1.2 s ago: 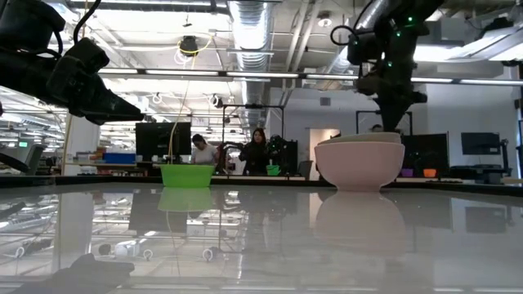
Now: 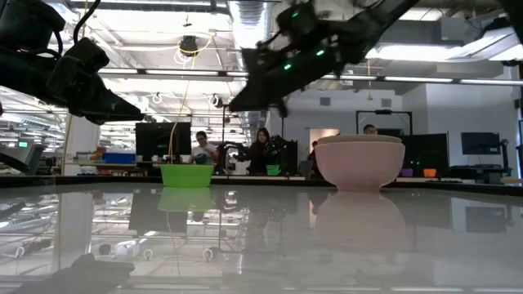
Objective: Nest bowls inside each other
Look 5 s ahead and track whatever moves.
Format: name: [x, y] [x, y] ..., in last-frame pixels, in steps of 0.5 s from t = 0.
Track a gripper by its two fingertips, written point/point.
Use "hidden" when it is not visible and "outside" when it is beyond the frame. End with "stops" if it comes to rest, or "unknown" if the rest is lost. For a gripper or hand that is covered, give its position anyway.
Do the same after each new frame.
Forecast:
green plastic bowl: [187, 176] [190, 174] [194, 172] [195, 167] [245, 104] [318, 87] [339, 102] [346, 122] [352, 138] [355, 139] [355, 142]
right gripper: [230, 109]/[235, 107] [211, 134]/[216, 131] [192, 159]/[196, 156] [175, 173]/[179, 170] [229, 105]/[234, 103] [304, 90]/[308, 88] [324, 106]/[327, 104] [329, 126]/[332, 124] [333, 143]/[337, 141] [337, 145]/[341, 143] [338, 145]/[345, 145]

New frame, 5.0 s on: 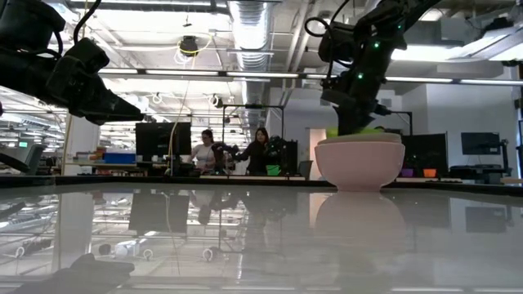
right gripper: [338, 145]/[345, 145] [337, 123]/[347, 124] [353, 113]/[361, 113] [369, 103]/[376, 102] [385, 92]/[390, 91] [398, 111]/[402, 110] [403, 114]/[407, 114] stops

